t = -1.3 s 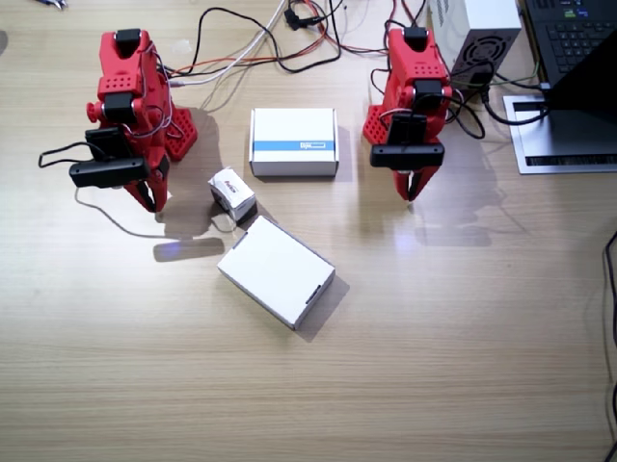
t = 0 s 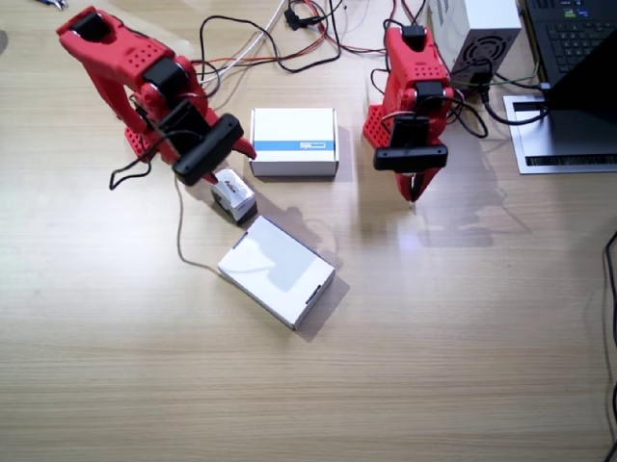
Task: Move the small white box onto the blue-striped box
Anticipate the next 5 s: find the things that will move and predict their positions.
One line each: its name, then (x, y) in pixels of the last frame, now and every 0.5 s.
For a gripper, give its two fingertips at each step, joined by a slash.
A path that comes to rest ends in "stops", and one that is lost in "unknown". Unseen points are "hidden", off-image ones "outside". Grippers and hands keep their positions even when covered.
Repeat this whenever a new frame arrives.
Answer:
small white box: (232, 195) (233, 192) (233, 189) (246, 206) (267, 237) (276, 249) (276, 249) (276, 249) (274, 250) (272, 229) (271, 192)
robot's left gripper: (413, 204)/(413, 204) (414, 205)/(414, 205) (414, 205)/(414, 205) (414, 205)/(414, 205) (414, 205)/(414, 205) (401, 183)/(400, 183) (346, 168)/(308, 164) (304, 220)/(258, 227) (300, 251)/(259, 260) (281, 251)/(257, 254) (286, 226)/(268, 228)
robot's right gripper: (219, 183)/(252, 164) (216, 209)/(249, 192) (224, 188)/(238, 182) (239, 186)/(254, 178) (262, 250)/(278, 244) (230, 234)/(266, 226) (153, 199)/(187, 202) (147, 208)/(181, 213) stops

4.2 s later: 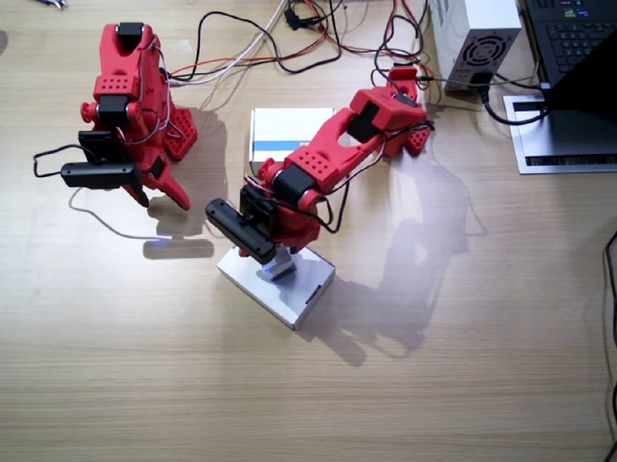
small white box: (273, 250) (271, 214) (270, 178) (278, 120) (283, 112) stops
robot's left gripper: (293, 256)/(252, 264) (284, 249)/(267, 251) (282, 190)/(263, 189) (291, 111)/(276, 107) (296, 112)/(264, 103) (403, 177)/(403, 177) (421, 201)/(421, 201) (422, 200)/(422, 200) (407, 203)/(407, 203) (401, 203)/(401, 203) (415, 202)/(415, 202)
robot's right gripper: (149, 208)/(183, 213) (149, 208)/(183, 213) (148, 209)/(184, 215) (148, 210)/(183, 216) (148, 210)/(183, 216) (147, 211)/(148, 211) stops

